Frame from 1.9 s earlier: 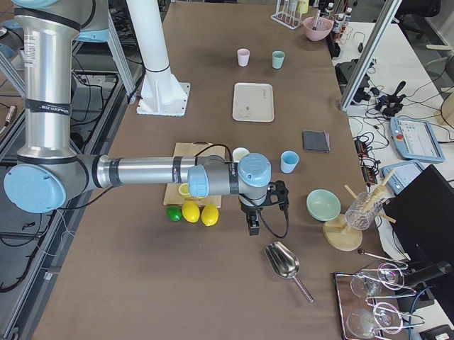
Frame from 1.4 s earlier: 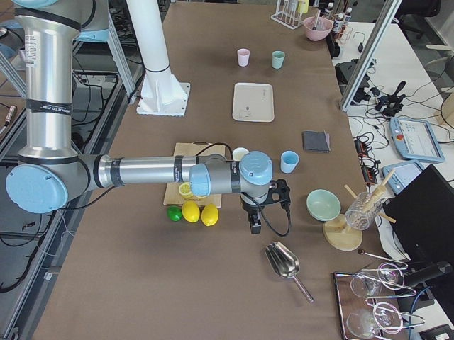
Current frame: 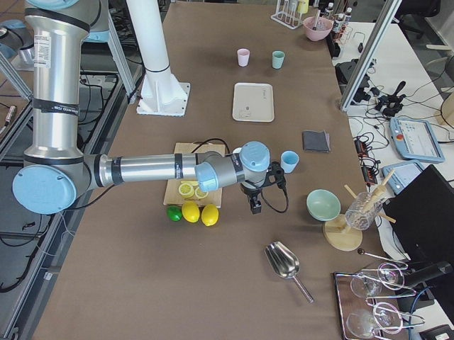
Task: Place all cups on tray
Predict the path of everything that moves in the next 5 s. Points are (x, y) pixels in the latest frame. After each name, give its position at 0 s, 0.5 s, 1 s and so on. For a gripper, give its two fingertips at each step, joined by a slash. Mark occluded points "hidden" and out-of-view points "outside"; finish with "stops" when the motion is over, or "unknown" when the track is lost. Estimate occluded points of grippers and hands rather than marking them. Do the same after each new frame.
white cup: (240, 158) (240, 158) (240, 158) (240, 158) (244, 145) (250, 126) (253, 110) (248, 109) (243, 108) stops
robot's left gripper: outside outside/(255, 1) (252, 13)/(252, 19) (249, 22)/(250, 28) (246, 30)/(246, 37) (243, 41)/(243, 48) (243, 48)/(243, 51) (246, 53)/(246, 53) (246, 68)/(246, 68) (245, 76)/(245, 77) (249, 70)/(250, 76)
robot's right gripper: (247, 187)/(254, 209) (246, 166)/(249, 186) (242, 158)/(245, 176) (241, 160)/(244, 176) (242, 164)/(243, 169) (254, 144)/(254, 145) (251, 114)/(251, 115) (245, 110)/(245, 110) (246, 108)/(246, 112) (266, 111)/(267, 126) (290, 144)/(293, 160)

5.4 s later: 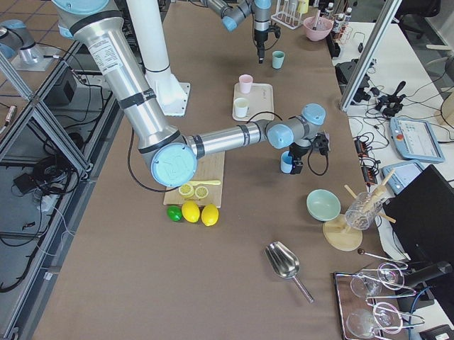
blue cup: (289, 161) (289, 161) (281, 146) (271, 128) (262, 110) stops
green cup: (278, 59) (278, 59) (278, 60) (279, 60) (279, 61) (274, 70) (267, 81) (264, 85) stops
robot's left gripper: (260, 53)/(261, 61) (273, 37)/(273, 45) (278, 39)/(278, 48) (279, 48)/(279, 53) (278, 54)/(278, 54) (274, 66)/(274, 67) (263, 78)/(263, 78) (267, 53)/(268, 59) (272, 12)/(270, 20) outside/(265, 1) outside/(260, 1)
robot's right gripper: (290, 156)/(292, 173) (286, 162)/(287, 170) (284, 134)/(284, 135) (268, 113)/(268, 113) (259, 111)/(259, 112) (263, 103)/(262, 112) (274, 110)/(274, 126) (280, 126)/(281, 143) (282, 157)/(286, 176) (276, 187)/(281, 207) (274, 195)/(279, 217)

